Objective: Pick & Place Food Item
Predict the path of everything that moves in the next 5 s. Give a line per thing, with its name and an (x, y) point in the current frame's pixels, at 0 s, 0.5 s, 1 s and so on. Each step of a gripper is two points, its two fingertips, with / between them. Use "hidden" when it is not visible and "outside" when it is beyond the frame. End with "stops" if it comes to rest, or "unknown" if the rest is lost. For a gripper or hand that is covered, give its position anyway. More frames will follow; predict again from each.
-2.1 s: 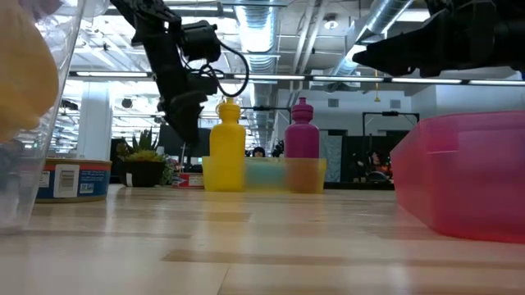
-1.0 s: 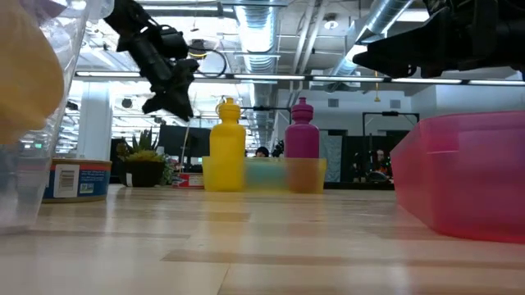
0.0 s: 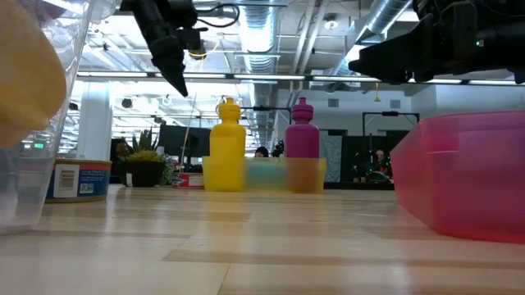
robot's left gripper: (185, 96)/(184, 94) (193, 122)/(192, 119) (210, 110)/(215, 105) (199, 116)/(201, 115) (194, 126)/(194, 126) (198, 132)/(198, 132) (201, 101)/(201, 101) (224, 85)/(224, 85) (223, 62)/(223, 62) (189, 71)/(189, 70) (177, 82)/(177, 73)
robot's right gripper: (357, 55)/(348, 66) (355, 56)/(347, 68) (356, 65)/(348, 75) (357, 70)/(349, 80) (357, 70)/(349, 79) (357, 71)/(349, 79) (359, 79)/(350, 85) (354, 81)/(348, 89) (306, 66)/(307, 74) (226, 90)/(236, 94) (227, 88)/(236, 93)

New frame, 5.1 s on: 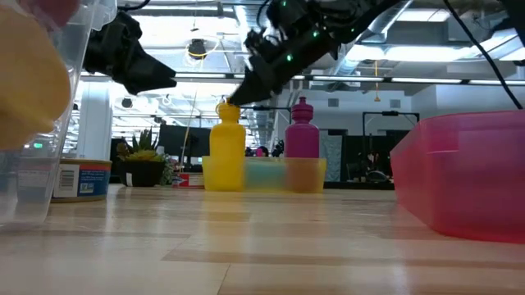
purple water bottle: (302, 148) (302, 148) (301, 147) (298, 147) (296, 159) stops
clear bin of toy food: (38, 108) (38, 108) (38, 108) (38, 108) (38, 108) (38, 108) (38, 108) (38, 108) (38, 108) (48, 109) (51, 109)
robot's left gripper: (177, 85)/(176, 76) (177, 86)/(176, 78) (176, 87)/(176, 81) (176, 87)/(176, 80) (176, 87)/(176, 81) (177, 87)/(176, 81) (183, 105)/(184, 99) (174, 107)/(179, 104) (173, 119)/(178, 116) (191, 131)/(197, 128) (185, 125)/(187, 123)
robot's right gripper: (228, 102)/(236, 104) (225, 108)/(230, 106) (261, 147)/(262, 145) (268, 168)/(269, 163) (262, 128)/(264, 124) (259, 93)/(262, 89) (240, 110)/(239, 106) (204, 98)/(203, 93) (204, 29)/(206, 32) (216, 27)/(217, 32) (238, 21)/(237, 27)

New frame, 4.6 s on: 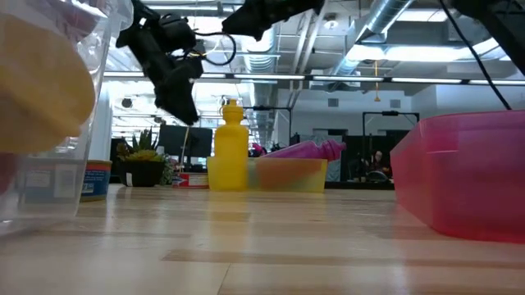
robot's left gripper: (192, 126)/(196, 122) (187, 125)/(188, 123) (198, 124)/(198, 124) (218, 111)/(218, 111) (229, 91)/(230, 91) (205, 127)/(206, 127) (199, 139)/(199, 139) (167, 128)/(167, 128) (196, 128)/(196, 128) (237, 117)/(237, 117) (181, 127)/(181, 127)
robot's right gripper: (222, 25)/(223, 30) (240, 21)/(239, 27) (243, 24)/(242, 30) (247, 30)/(246, 36) (243, 24)/(242, 30) (250, 32)/(251, 41) (274, 43)/(275, 53) (276, 42)/(277, 52) (276, 42)/(277, 52) (289, 48)/(289, 58) (293, 52)/(292, 63)

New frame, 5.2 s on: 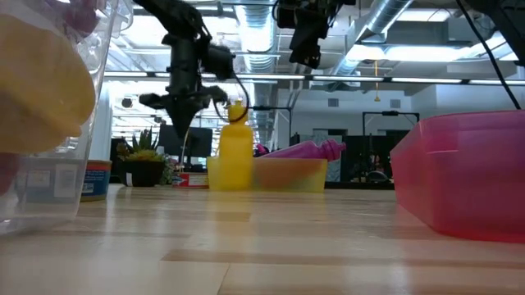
yellow water bottle: (235, 148) (233, 153) (231, 157) stops
robot's left gripper: (180, 137)/(180, 137) (177, 152)/(177, 152) (189, 90)/(189, 90) (189, 83)/(189, 83) (182, 61)/(182, 61) (162, 64)/(162, 64) (159, 56)/(159, 56) (151, 46)/(151, 46) (156, 68)/(156, 68) (195, 118)/(195, 118) (196, 137)/(196, 137)
robot's right gripper: (292, 51)/(292, 61) (290, 50)/(290, 61) (297, 48)/(296, 59) (255, 73)/(253, 83) (232, 127)/(230, 141) (203, 7)/(191, 18) outside outside (234, 36)/(239, 42) (303, 107)/(306, 111) (317, 129)/(320, 132)

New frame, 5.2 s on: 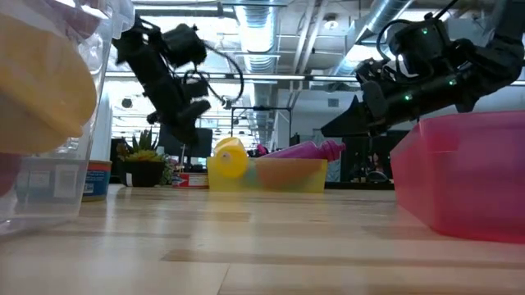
red tuna can: (190, 180) (190, 180) (189, 180) (180, 181) (182, 182) (183, 182) (191, 183) (231, 185) (247, 186) stops
robot's left gripper: (196, 148)/(196, 148) (190, 166)/(190, 166) (178, 172)/(178, 172) (171, 171)/(171, 171) (172, 161)/(172, 161) (174, 173)/(174, 173) (195, 175)/(195, 175) (241, 174)/(241, 174) (294, 105)/(294, 105) (225, 13)/(225, 13) (168, 38)/(166, 36)
robot's right gripper: (319, 132)/(322, 135) (320, 134)/(322, 136) (320, 133)/(322, 135) (319, 133)/(322, 135) (319, 133)/(322, 135) (319, 132)/(322, 135) (319, 131)/(321, 133) (321, 121)/(323, 124) (317, 102)/(318, 109) (315, 96)/(316, 106) (283, 77)/(283, 88)

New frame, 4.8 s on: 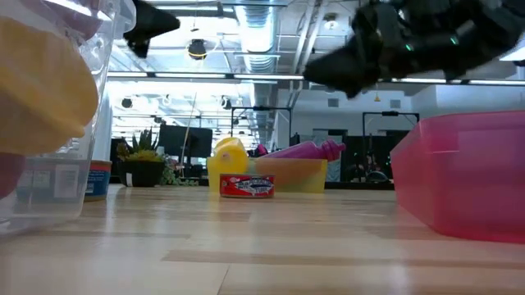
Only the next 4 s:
red tuna can: (247, 186) (247, 186) (242, 185) (243, 184) (243, 182) (244, 180) (249, 150) (313, 100) (430, 102)
robot's left gripper: (181, 23)/(181, 23) (163, 54)/(158, 47) (161, 73)/(152, 63) (161, 71)/(153, 61) (161, 71)/(153, 61) (161, 70)/(153, 60) (161, 70)/(153, 60) (161, 71)/(153, 61) (163, 60)/(155, 50)
robot's right gripper: (305, 70)/(303, 78) (272, 138)/(266, 133) (263, 190)/(256, 176) (265, 183)/(260, 171) (257, 187)/(252, 175) (251, 183)/(251, 183) (258, 148)/(258, 148) (317, 87)/(317, 87) (431, 76)/(431, 76)

